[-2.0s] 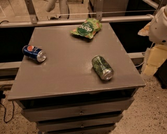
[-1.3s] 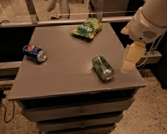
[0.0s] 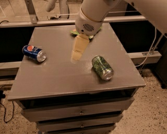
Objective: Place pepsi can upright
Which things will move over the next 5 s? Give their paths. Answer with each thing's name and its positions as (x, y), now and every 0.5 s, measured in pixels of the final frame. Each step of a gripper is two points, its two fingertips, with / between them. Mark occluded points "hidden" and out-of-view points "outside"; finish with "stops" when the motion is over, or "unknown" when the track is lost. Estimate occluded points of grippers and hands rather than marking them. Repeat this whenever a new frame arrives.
blue pepsi can: (34, 53) (34, 53) (34, 53) (34, 53) (34, 53) (34, 53) (34, 53) (35, 52) (38, 47) (41, 44) (40, 43)
robot gripper: (74, 62)/(77, 29) (56, 57)/(62, 26) (39, 56)/(48, 27) (27, 57)/(40, 30) (22, 59)/(39, 34) (20, 61)/(38, 38) (23, 63)/(38, 43) (27, 59)/(35, 46) (30, 52)/(37, 41) (31, 47)/(38, 36) (29, 44)/(36, 33)

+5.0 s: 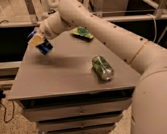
blue pepsi can: (40, 43) (44, 40) (52, 36) (66, 33) (79, 31) (91, 29) (99, 30) (102, 35) (102, 38) (102, 40) (103, 42)
robot gripper: (29, 44)/(36, 33) (33, 41)/(38, 31) (41, 37)/(47, 26) (56, 33)/(61, 22) (70, 31)/(75, 20) (83, 29)/(87, 18) (93, 30)/(97, 18) (95, 34)/(100, 23) (96, 37)/(101, 26) (96, 39)/(101, 28) (97, 41)/(101, 30)

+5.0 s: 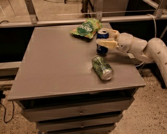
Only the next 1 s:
blue pepsi can: (103, 42) (106, 45) (105, 45)
robot gripper: (97, 41)/(101, 30) (100, 48)/(108, 26) (106, 49)/(116, 24)

